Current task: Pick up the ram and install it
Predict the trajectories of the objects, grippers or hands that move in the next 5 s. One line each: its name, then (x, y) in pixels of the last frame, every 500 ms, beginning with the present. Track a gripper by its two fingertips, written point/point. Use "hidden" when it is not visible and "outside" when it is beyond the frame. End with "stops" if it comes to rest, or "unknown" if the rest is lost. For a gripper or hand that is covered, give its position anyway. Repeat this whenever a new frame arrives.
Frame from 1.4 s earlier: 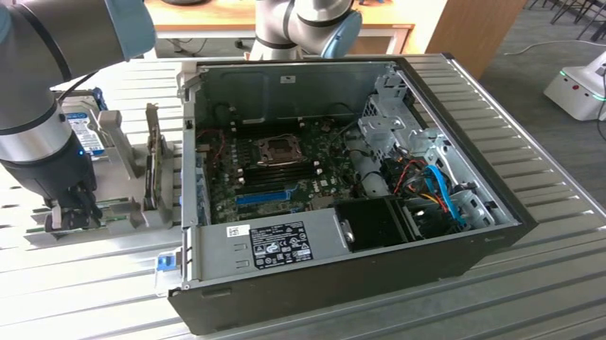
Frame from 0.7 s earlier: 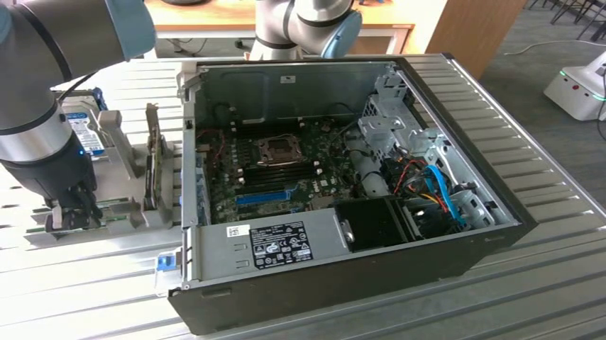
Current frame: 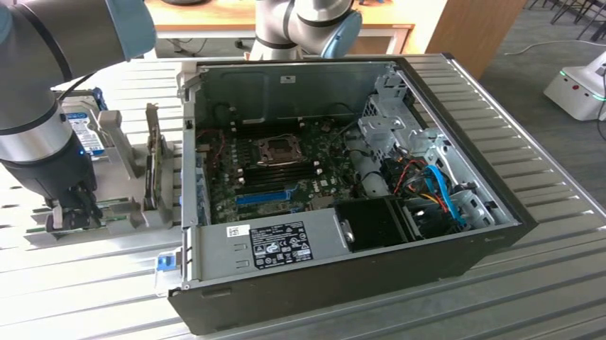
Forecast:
black robot gripper: (94, 228)/(94, 219) (94, 227)/(94, 220) (94, 226)/(94, 220) (94, 225)/(94, 221) (94, 225)/(94, 222) (93, 224)/(93, 221) (92, 223)/(92, 220) (92, 222)/(92, 219) (90, 221)/(90, 218) (88, 219)/(88, 216) (86, 216)/(86, 213)

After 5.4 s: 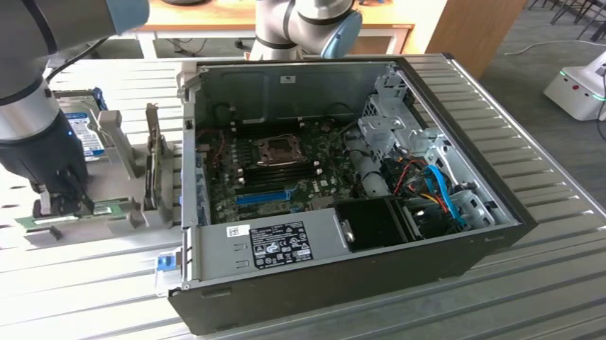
green RAM stick: (69, 215) (66, 212) (63, 208) (59, 205) (56, 201) (53, 198) (49, 194) (46, 189) (42, 185) (39, 180) (35, 176)
black robot gripper: (84, 214)/(84, 212) (81, 211)/(81, 208) (78, 207)/(78, 204) (75, 203)/(75, 200) (72, 199)/(73, 196) (69, 195)/(70, 192) (65, 191)/(66, 188) (62, 186)/(63, 184) (58, 182)/(59, 179) (55, 177)/(56, 175) (51, 173)/(52, 170)

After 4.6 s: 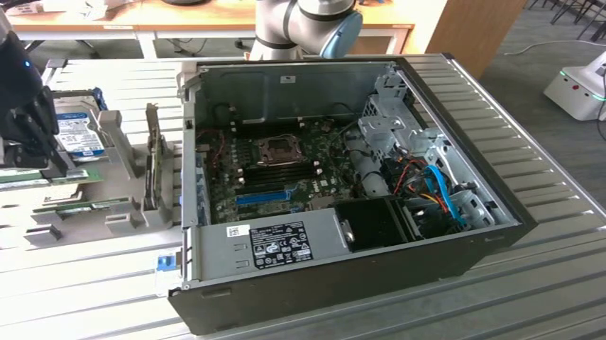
green RAM stick: (38, 179) (34, 175) (31, 170) (27, 165) (23, 160) (20, 155) (17, 152) (14, 148) (11, 144) stops
black robot gripper: (54, 177)/(55, 174) (50, 172)/(51, 169) (47, 167)/(47, 164) (43, 162)/(44, 159) (38, 157)/(39, 154) (35, 153)/(36, 150) (33, 150)/(34, 147) (29, 146)/(30, 143) (26, 142)/(27, 139) stops

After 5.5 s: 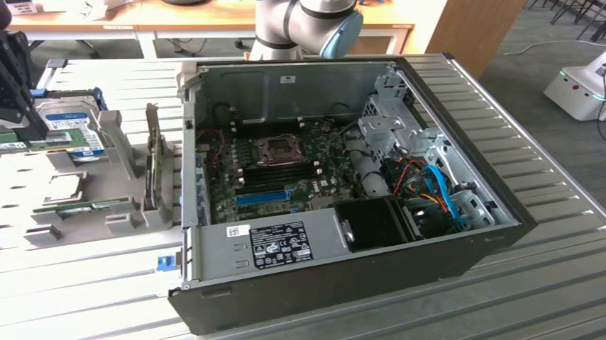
green RAM stick: (16, 143) (24, 143) (35, 142) (47, 142) (56, 141) (63, 140) (69, 140) (75, 139) (81, 138) (87, 138) (95, 138)
black robot gripper: (32, 140)/(33, 137) (40, 139)/(41, 136) (52, 138)/(53, 136) (66, 138)/(67, 135) (77, 136)/(78, 133) (83, 135)/(84, 133) (90, 135)/(91, 132) (96, 134)/(97, 131) (103, 134)/(104, 131) (109, 133)/(110, 130) (116, 133)/(116, 130)

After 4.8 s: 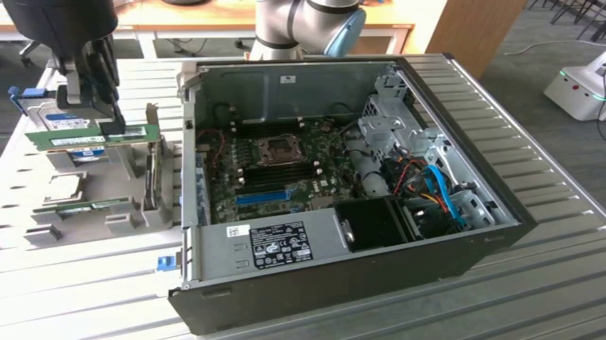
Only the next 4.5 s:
green RAM stick: (93, 138) (98, 137) (103, 137) (110, 136) (116, 136) (123, 135) (130, 135) (139, 134) (145, 133) (153, 133)
black robot gripper: (114, 133)/(115, 130) (118, 132)/(119, 130) (124, 132)/(125, 129) (131, 132)/(132, 129) (137, 131)/(138, 129) (144, 131)/(145, 128) (151, 130)/(152, 127) (159, 130)/(160, 127) (165, 129)/(166, 126) (173, 129)/(174, 126)

